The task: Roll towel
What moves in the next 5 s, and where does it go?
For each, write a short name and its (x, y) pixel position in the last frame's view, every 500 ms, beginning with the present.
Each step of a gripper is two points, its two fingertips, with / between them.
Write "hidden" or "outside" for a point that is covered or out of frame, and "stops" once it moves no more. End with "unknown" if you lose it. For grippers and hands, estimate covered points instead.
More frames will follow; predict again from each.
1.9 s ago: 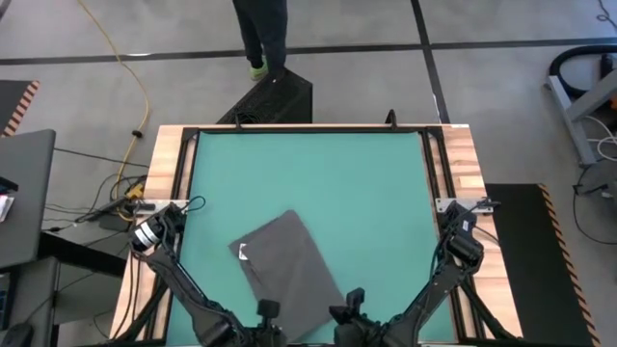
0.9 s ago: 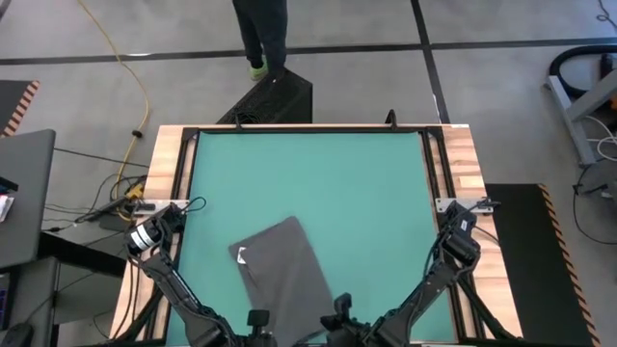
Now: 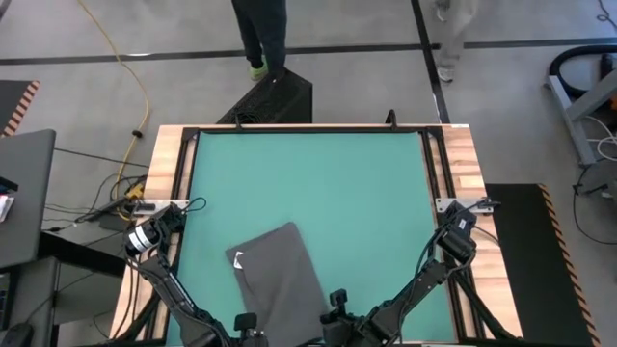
grey towel: (280, 287) (280, 287) (279, 287) (279, 287) (280, 285) (280, 282) (276, 283) (273, 285) (269, 288) stops
robot's left gripper: outside outside (254, 308)/(253, 318) (254, 290)/(252, 298) (256, 278)/(253, 285) (258, 276)/(258, 276) (248, 284)/(248, 284) (235, 284)/(235, 284) (222, 293)/(222, 293) (222, 310)/(222, 310) (219, 306)/(219, 310)

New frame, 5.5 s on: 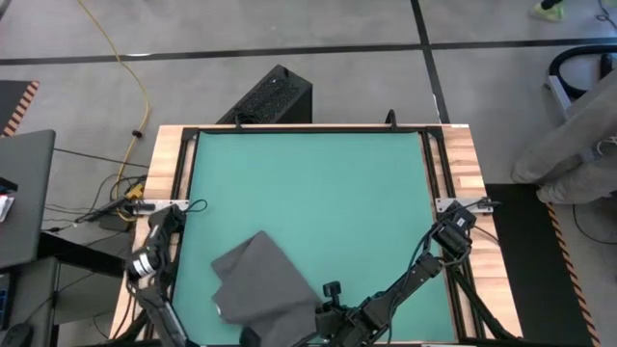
grey towel: (266, 293) (268, 292) (278, 284) (278, 282) (276, 280) (276, 277) (276, 267) (275, 260) stops
robot's left gripper: outside (264, 344)/outside (264, 316)/(262, 323) (254, 311)/(253, 315) (255, 310)/(255, 314) (256, 307)/(256, 311) (254, 310)/(254, 315) (253, 304)/(253, 309) (250, 304)/(248, 318) (267, 328)/outside (273, 316)/(272, 335)
robot's right gripper: (318, 316)/(318, 312) (324, 314)/(323, 310) (328, 312)/(328, 309) (313, 304)/(313, 300) (270, 270)/(269, 267) (262, 253)/(262, 252) (266, 216)/(266, 215) (290, 257)/(289, 254) (312, 308)/(309, 300) (318, 321)/(311, 310) (316, 314)/(311, 303)

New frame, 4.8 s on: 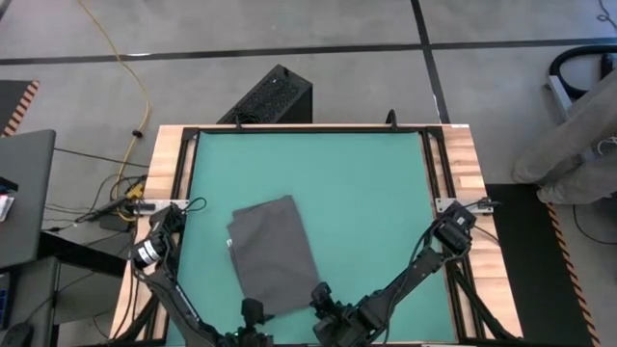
grey towel: (275, 259) (275, 259) (275, 259) (274, 258) (273, 253) (271, 247) (272, 243) (286, 245) (291, 214) (285, 160) (292, 165)
robot's left gripper: (274, 319)/(273, 337) (264, 308)/(262, 326) (266, 317)/(266, 336) (268, 309)/(268, 328) (269, 289)/(270, 299) (269, 290)/(269, 291) (270, 289)/(270, 289) (276, 274)/(276, 274) (268, 211)/(268, 211) (270, 141)/(270, 142) (277, 126)/(277, 126)
robot's right gripper: (316, 315)/(310, 304) (314, 309)/(309, 297) (310, 309)/(306, 296) (315, 315)/(311, 303) (312, 296)/(310, 285) (310, 282)/(309, 276) (311, 275)/(311, 275) (317, 254)/(317, 253) (327, 199)/(327, 199) (318, 120)/(318, 120) (328, 110)/(328, 109)

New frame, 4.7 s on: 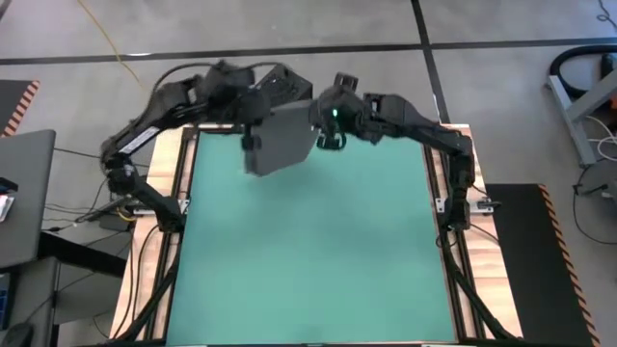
grey towel: (282, 138) (299, 184) (312, 225) (310, 248) (309, 270) stops
robot's left gripper: (270, 115)/(270, 115) (284, 159)/(284, 159) (290, 260)/(290, 260) (291, 300)/(290, 303) (295, 294)/(290, 310) (297, 263)/(297, 279) (275, 267)/(273, 283) (273, 311)/(267, 325) (280, 312)/(273, 325) (277, 308)/(271, 321) (277, 305)/(270, 318)
robot's right gripper: (323, 103)/(323, 102) (333, 150)/(334, 149) (339, 252)/(339, 252) (345, 298)/(345, 289) (339, 281)/(343, 268) (351, 252)/(360, 242) (356, 259)/(363, 244) (342, 330)/(337, 314) (338, 338)/(332, 324) (340, 337)/(333, 324) (333, 332)/(326, 319)

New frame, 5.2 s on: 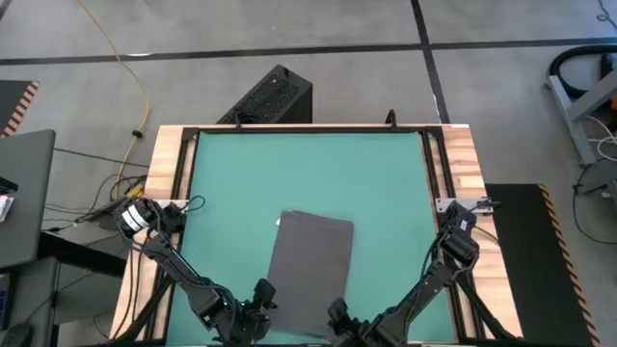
grey towel: (308, 275) (308, 274) (309, 273) (312, 272) (309, 275) (318, 270) (322, 262) (323, 262) (321, 261) stops
robot's left gripper: (279, 308)/(272, 321) (267, 313)/(260, 326) (267, 303)/(260, 313) (276, 305)/(269, 314) (272, 319)/(272, 319) (281, 312)/(281, 312) (286, 302)/(286, 302) (285, 294)/(285, 294) stops
robot's right gripper: (332, 331)/(328, 323) (330, 327)/(330, 327) (330, 327)/(330, 326) (330, 327)/(330, 326) (335, 328)/(335, 327) (343, 319)/(343, 318) (354, 305)/(355, 304) (358, 300)/(358, 299) (357, 298)/(359, 294) (350, 299)/(354, 290) (336, 288)/(337, 284)

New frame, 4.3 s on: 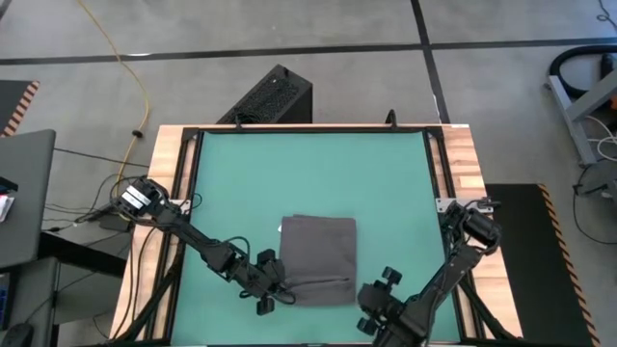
robot's left gripper: (284, 289)/(284, 289) (285, 292)/(285, 292) (285, 292)/(285, 292) (287, 296)/(286, 301) (273, 295)/(270, 309) (293, 303)/(292, 307) (300, 297)/(300, 297) (298, 295)/(298, 295) (293, 295)/(293, 295) stops
robot's right gripper: (360, 294)/(365, 285) (339, 282)/(341, 277) (339, 286)/(340, 283) (344, 289)/(344, 288) (344, 289)/(344, 288) (343, 289)/(344, 288) (344, 290)/(344, 288) (350, 315)/(348, 307) (359, 310)/(352, 297) (356, 300)/(349, 289) (350, 297)/(348, 292)

